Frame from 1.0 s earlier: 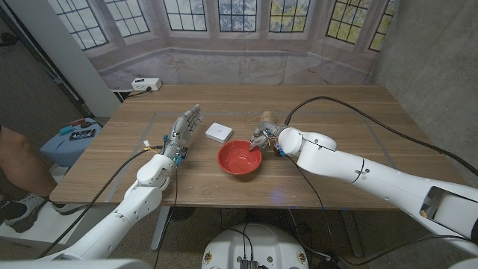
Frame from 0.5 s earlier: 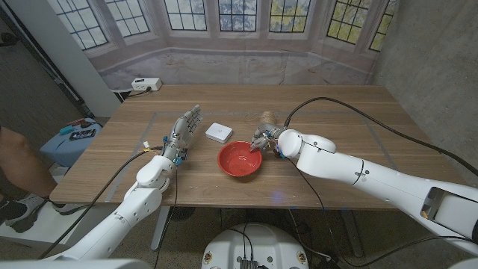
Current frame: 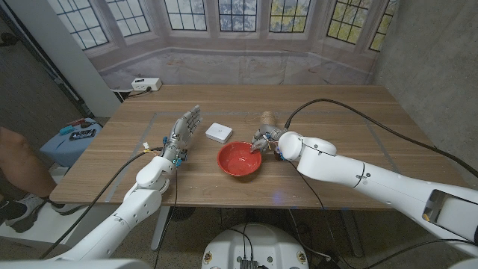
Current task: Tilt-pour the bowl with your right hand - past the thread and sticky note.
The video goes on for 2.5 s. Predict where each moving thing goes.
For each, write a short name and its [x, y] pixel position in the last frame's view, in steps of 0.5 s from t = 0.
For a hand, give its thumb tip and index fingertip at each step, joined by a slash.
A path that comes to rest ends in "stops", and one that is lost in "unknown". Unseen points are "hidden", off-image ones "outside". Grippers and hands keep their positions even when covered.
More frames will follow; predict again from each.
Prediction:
right robot hand: [251, 151]/[253, 144] [249, 151]/[252, 144] [247, 151]/[250, 145] [246, 152]/[249, 145] [244, 145]/[248, 139] [243, 140]/[247, 134]

